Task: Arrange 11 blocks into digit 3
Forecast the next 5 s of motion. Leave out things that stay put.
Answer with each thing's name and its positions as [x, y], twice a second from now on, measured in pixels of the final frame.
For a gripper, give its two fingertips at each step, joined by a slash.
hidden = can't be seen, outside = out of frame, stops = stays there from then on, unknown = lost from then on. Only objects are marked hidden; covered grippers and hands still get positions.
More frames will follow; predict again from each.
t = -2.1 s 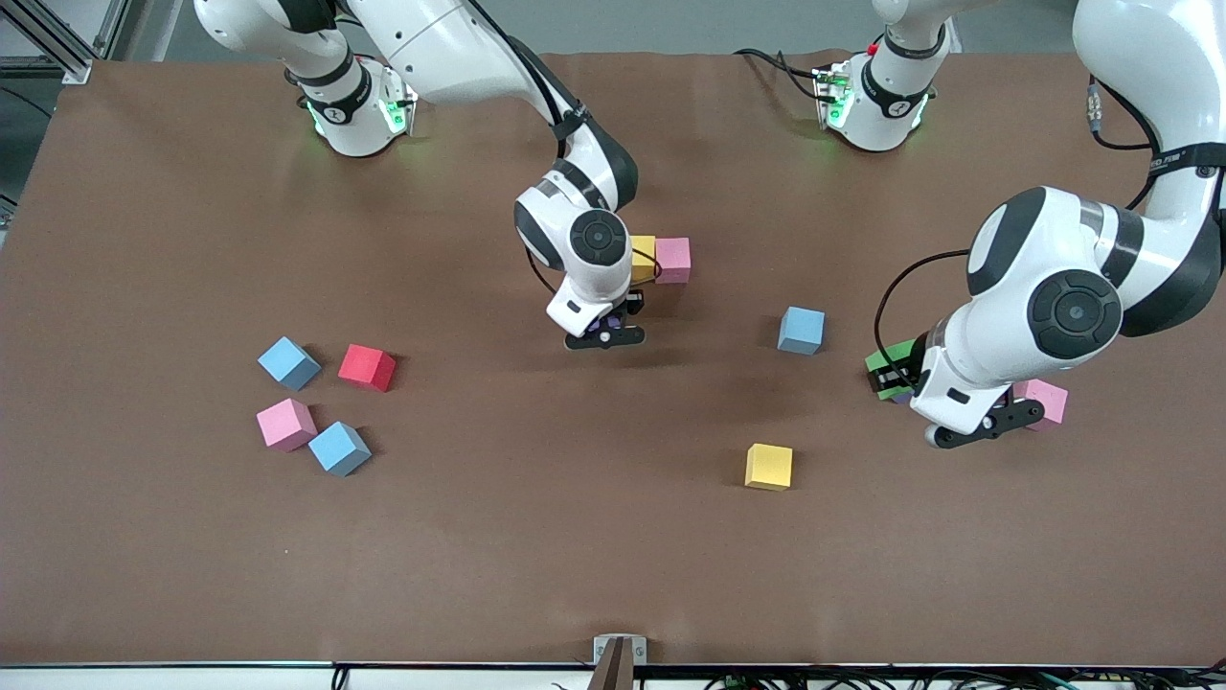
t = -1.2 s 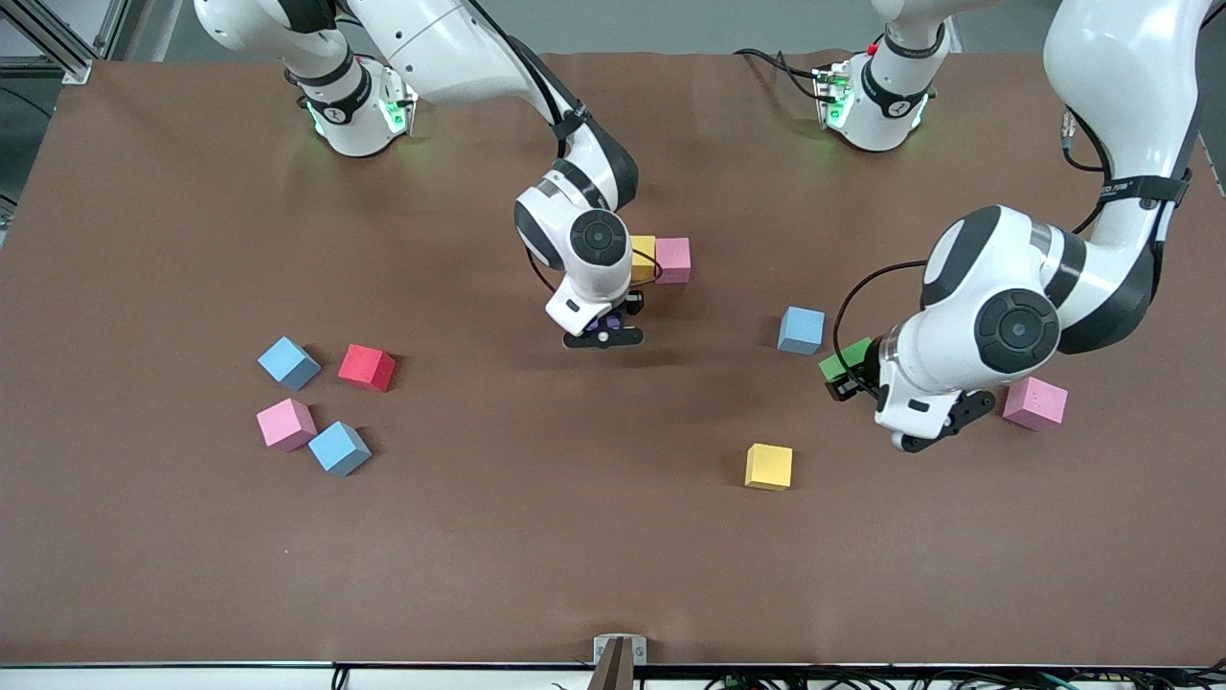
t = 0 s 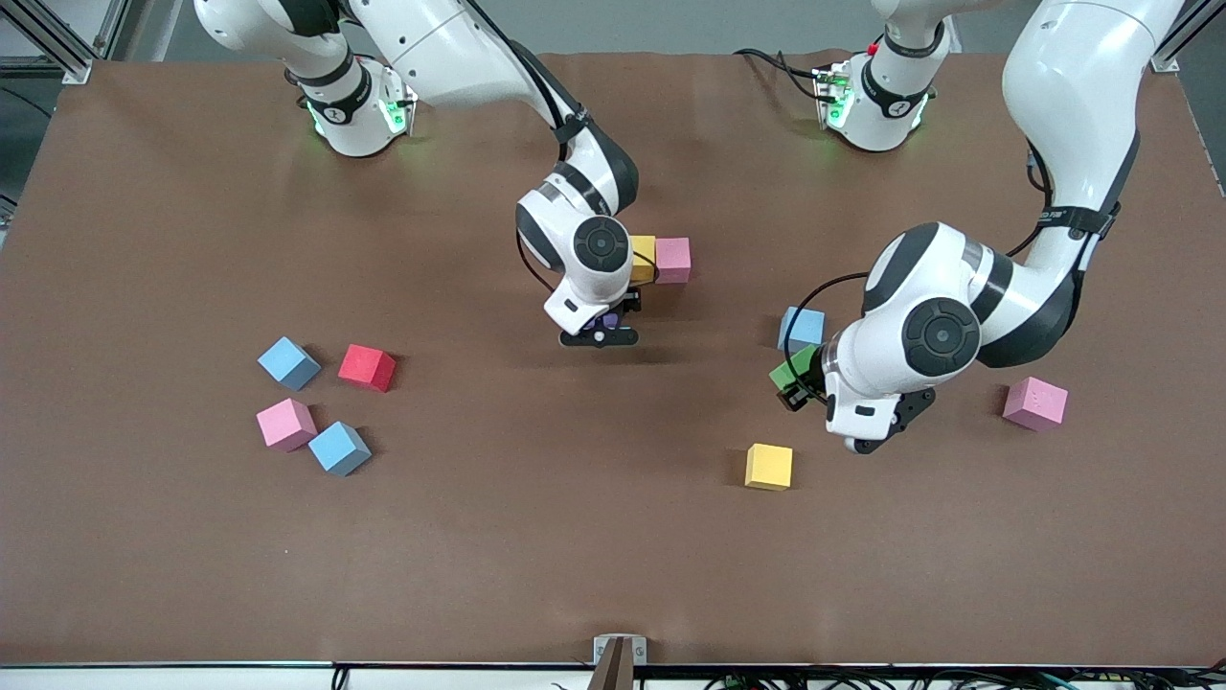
green block: [795, 372] [777, 372] [752, 372] [714, 368] [685, 357] [662, 344] [651, 327] [643, 320] stops
light blue block: [339, 448] [339, 448] [339, 448] [339, 448] [339, 448] [339, 448] [339, 448] [340, 448] [345, 448] [386, 441] [438, 428]
robot's left gripper: [790, 392]/[816, 371] [774, 392]/[798, 369] [749, 391]/[770, 366] [715, 389]/[726, 359] [686, 373]/[685, 342] [670, 359]/[667, 330] [657, 342]/[654, 315] [650, 335]/[648, 308] [645, 331]/[643, 304] stops
robot's right gripper: [573, 311]/[619, 310] [576, 296]/[628, 295] [468, 352]/[527, 346] [339, 434]/[397, 407] [306, 470]/[355, 429] [301, 472]/[348, 435] [306, 468]/[350, 433] [316, 462]/[359, 429] [328, 458]/[354, 438] [363, 447]/[389, 430] [418, 427]/[447, 416]

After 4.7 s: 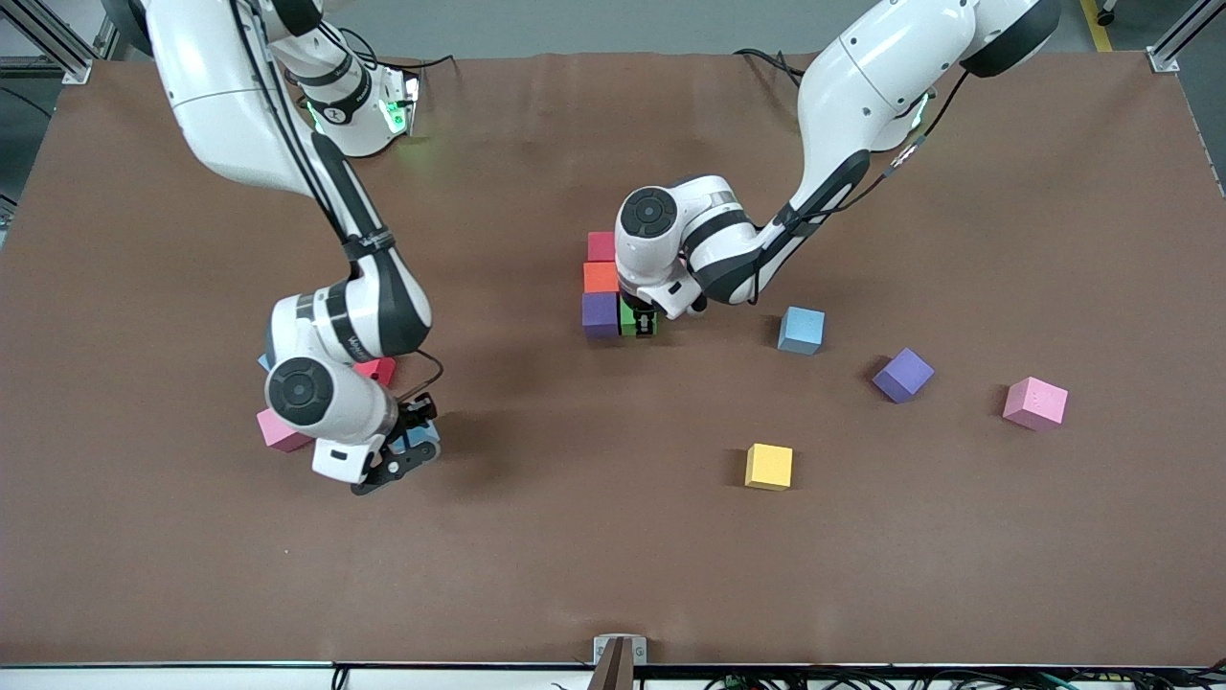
light blue block: [414, 437] [462, 419] [519, 391] [561, 370] [588, 359] [596, 354] stops
yellow block: [768, 466] [768, 466] [768, 466] [768, 466] [768, 466] [768, 466] [768, 466] [767, 466] [766, 466] [752, 426] [733, 373]
robot's left gripper: [642, 329]/[641, 302] [643, 336]/[642, 292] [641, 339]/[640, 293] [673, 347]/[669, 300] [748, 411]/[750, 359] [763, 467]/[774, 414] [767, 489]/[775, 436] [780, 496]/[783, 444] [773, 488]/[774, 454] [756, 465]/[756, 433] [737, 392]/[735, 361]
robot's right gripper: [395, 438]/[422, 423] [441, 416]/[471, 408] [505, 381]/[534, 380] [547, 360]/[575, 361] [573, 353]/[601, 355] [583, 351]/[610, 352] [584, 351]/[611, 350] [586, 352]/[613, 351] [583, 352]/[616, 351] [572, 349]/[623, 348] [456, 373]/[513, 377]

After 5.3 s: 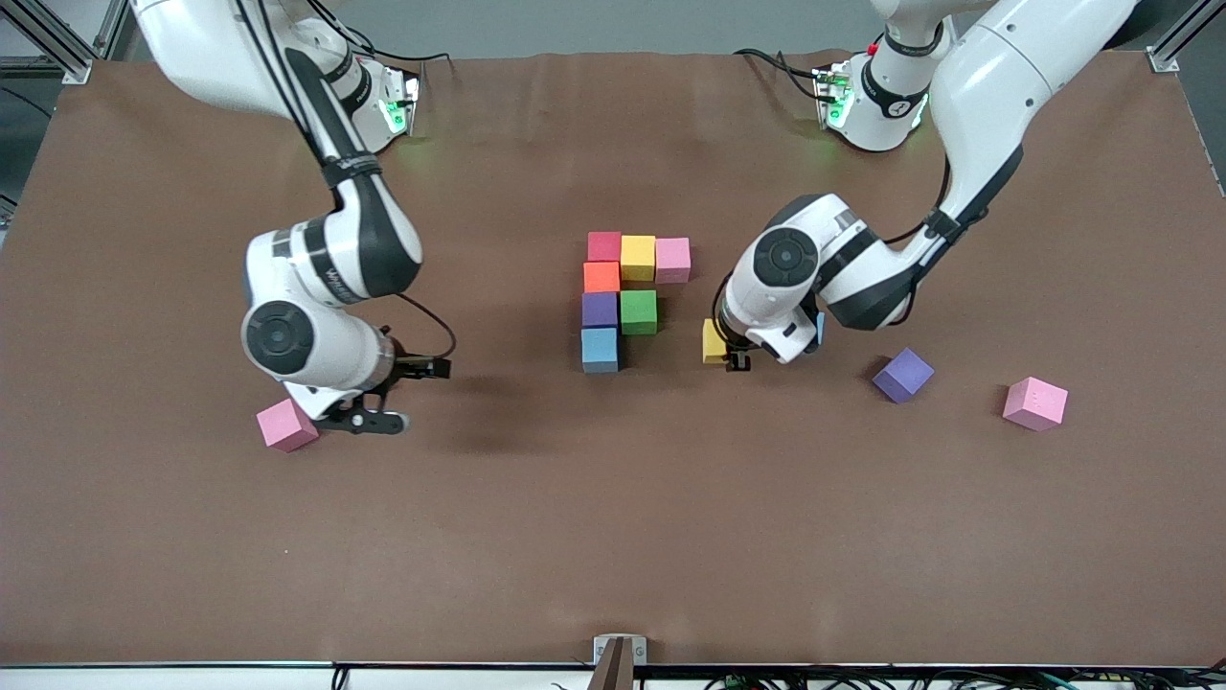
yellow block: [722, 341] [712, 330] [702, 319] [693, 317] [685, 315] [680, 315] stops
red block: hidden hidden [366, 368] [367, 369] [367, 370] [403, 381] [462, 399] [528, 406] [586, 397] [600, 393] [601, 389]
robot's left gripper: [729, 359]/[728, 329] [715, 341]/[714, 313] [707, 334]/[705, 306] [698, 330]/[697, 302] [693, 331]/[691, 304] [686, 328]/[684, 301] [683, 331]/[682, 304] stops
robot's right gripper: [385, 368]/[439, 372] [335, 364]/[385, 366] [323, 361]/[370, 368] [336, 358]/[382, 367] [346, 361]/[384, 369] [354, 370]/[384, 375] [413, 393]/[446, 394] [512, 408]/[546, 403] [571, 402]/[603, 395] [583, 396]/[614, 389] [584, 390]/[615, 385]

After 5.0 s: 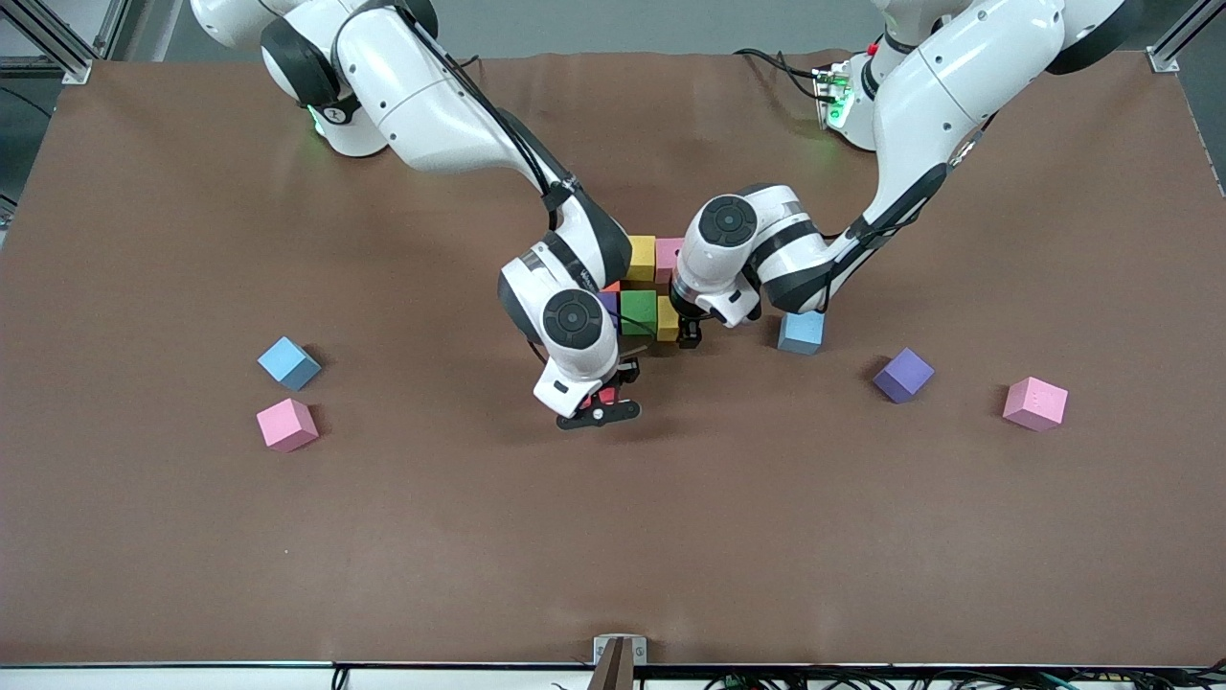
robot's left gripper: [682, 339]/[679, 303] [681, 345]/[678, 299] [671, 345]/[669, 299] [701, 370]/[691, 321] [758, 411]/[751, 358] [808, 432]/[817, 378] [856, 434]/[868, 381] [835, 386]/[834, 334] [811, 344]/[816, 295] stops
robot's right gripper: [584, 390]/[615, 385] [583, 389]/[614, 384] [583, 388]/[614, 384] [584, 384]/[615, 380] [585, 383]/[616, 379] [578, 381]/[628, 374] [557, 386]/[613, 381] [441, 320]/[511, 320] [292, 248]/[364, 252] [162, 246]/[233, 251] [104, 257]/[178, 264]

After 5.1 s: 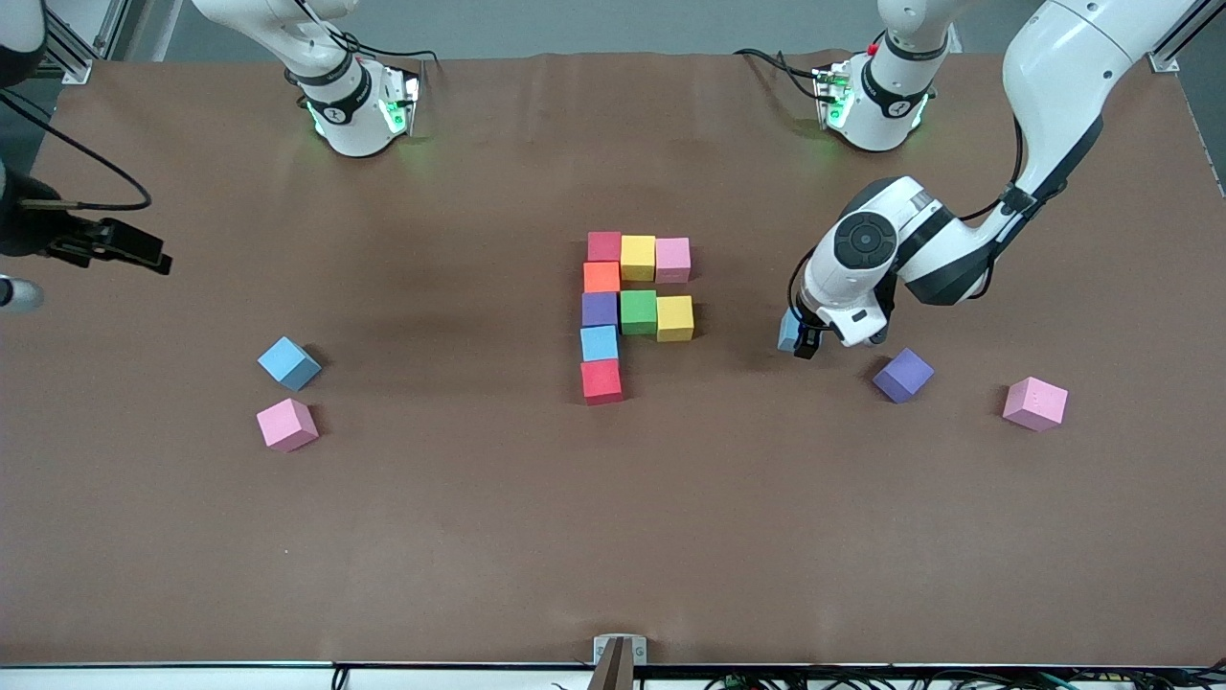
light blue block: [801, 330] [796, 331] [791, 333] [752, 358] [698, 381] [665, 381] [653, 380] [645, 380] stops
robot's left gripper: [801, 346]/[810, 299] [801, 345]/[811, 300] [799, 341]/[805, 312] [755, 375]/[758, 347] [689, 393]/[691, 365] [663, 392]/[662, 364] [652, 393]/[650, 364] [648, 393]/[646, 365] stops
robot's right gripper: [90, 260]/[164, 266] [29, 264]/[108, 267] [1, 266]/[86, 268] [20, 260]/[103, 261] [19, 233]/[101, 234] [12, 225]/[97, 225] [23, 227]/[106, 227] [20, 230]/[103, 231] stops

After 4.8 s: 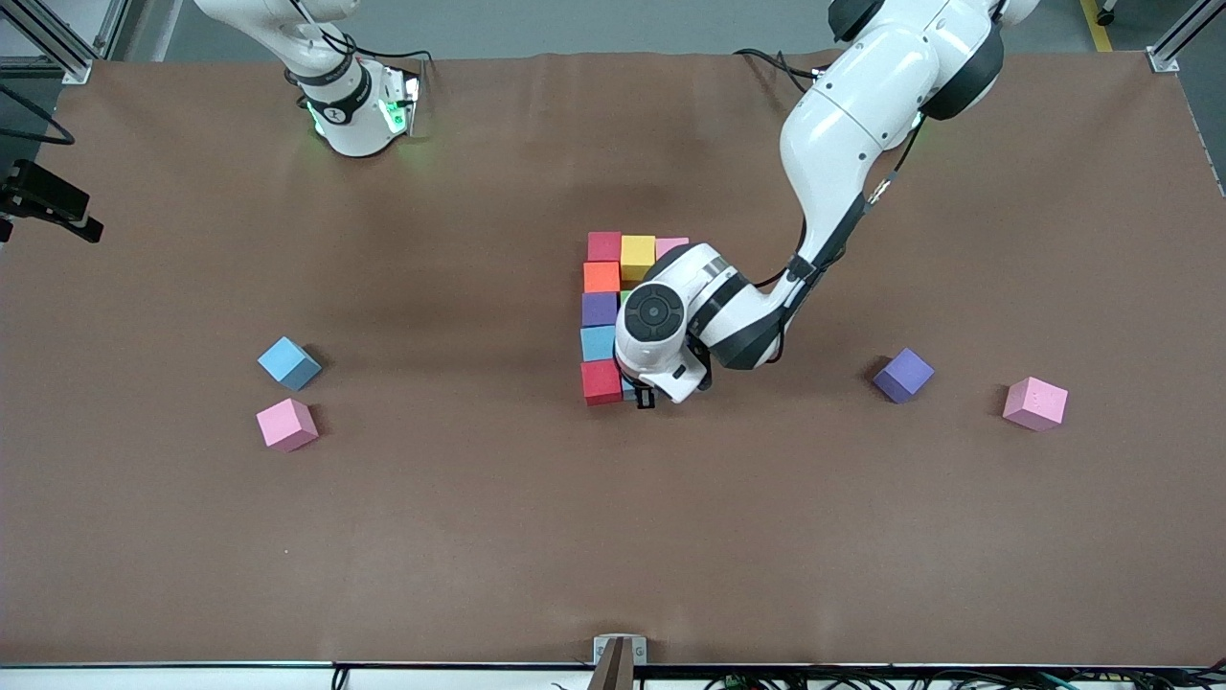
robot's left gripper: [641, 392]/[639, 364] [639, 392]/[637, 364] [640, 403]/[636, 356] [644, 398]/[640, 349] [657, 395]/[656, 341] [750, 426]/[748, 366] [850, 433]/[853, 372] [897, 429]/[904, 374] [900, 403]/[924, 359] [893, 391]/[923, 353] [894, 396]/[922, 359]

